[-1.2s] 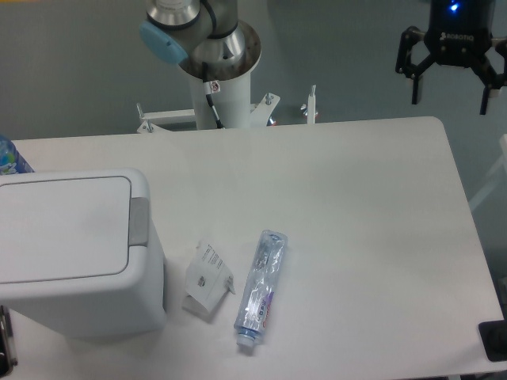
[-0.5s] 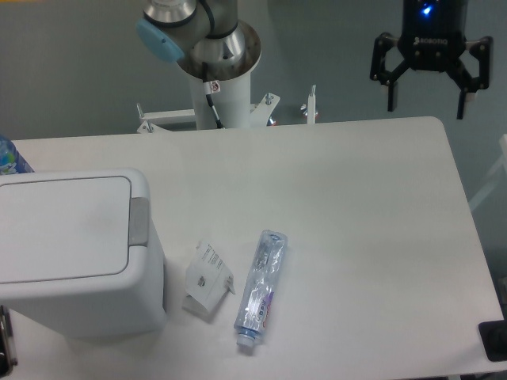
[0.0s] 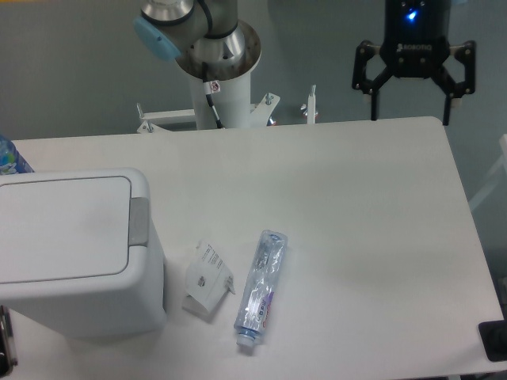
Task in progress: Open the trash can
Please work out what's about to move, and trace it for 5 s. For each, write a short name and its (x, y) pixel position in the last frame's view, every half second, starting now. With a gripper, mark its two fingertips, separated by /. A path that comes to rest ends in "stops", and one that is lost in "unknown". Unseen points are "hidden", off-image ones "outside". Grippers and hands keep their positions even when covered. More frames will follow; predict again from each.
gripper: (440, 123)/(374, 120) (406, 142)/(340, 141) (366, 174)/(300, 181) (320, 205)/(254, 214) (247, 226)/(186, 229) (251, 226)/(198, 233) (240, 225)/(187, 231) (236, 221)/(185, 229) (226, 222)/(176, 232) (215, 223)/(165, 233) (210, 223)/(160, 233)

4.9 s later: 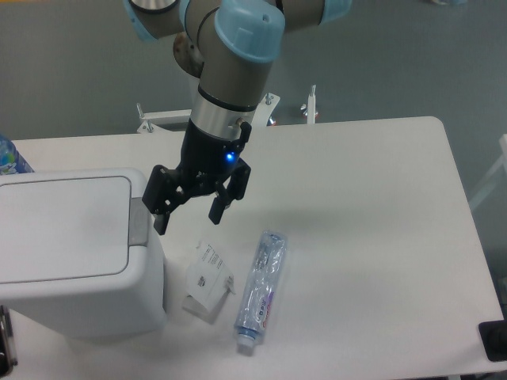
white trash can lid: (63, 229) (63, 229) (63, 229) (63, 229) (63, 229) (41, 225) (3, 219) (5, 223) stops
gripper: (210, 223)/(160, 233) (205, 224)/(155, 233) (203, 224)/(152, 233) (198, 225)/(147, 233) (198, 225)/(147, 233) (198, 225)/(147, 234) (198, 225)/(147, 234) (212, 221)/(153, 225) (320, 183)/(253, 192) (397, 157)/(324, 172) (444, 128)/(376, 130)

